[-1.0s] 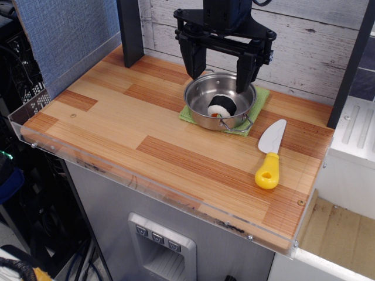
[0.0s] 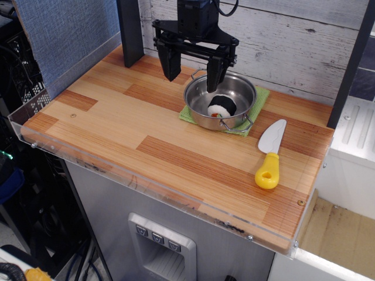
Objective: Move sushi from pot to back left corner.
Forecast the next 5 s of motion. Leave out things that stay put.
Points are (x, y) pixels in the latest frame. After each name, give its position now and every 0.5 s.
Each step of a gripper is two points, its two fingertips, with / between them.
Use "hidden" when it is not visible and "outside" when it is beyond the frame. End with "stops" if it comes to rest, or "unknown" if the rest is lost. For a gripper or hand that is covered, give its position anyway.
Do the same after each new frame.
sushi roll: (221, 108) (221, 108) (221, 108) (219, 110) (221, 118) (189, 83) (156, 47) (134, 56) (111, 66) (115, 77) (117, 81)
steel pot: (220, 101) (220, 101) (220, 101) (221, 103) (224, 108) stops
black gripper: (171, 80)/(212, 92) (194, 85)/(232, 96) (197, 101)/(234, 115) (199, 108)/(232, 119) (208, 118)/(234, 125) (175, 81)/(202, 87) (142, 43)/(169, 50) (121, 54)/(145, 60) (100, 66)/(121, 71) (101, 59)/(129, 65) (98, 35)/(138, 40)

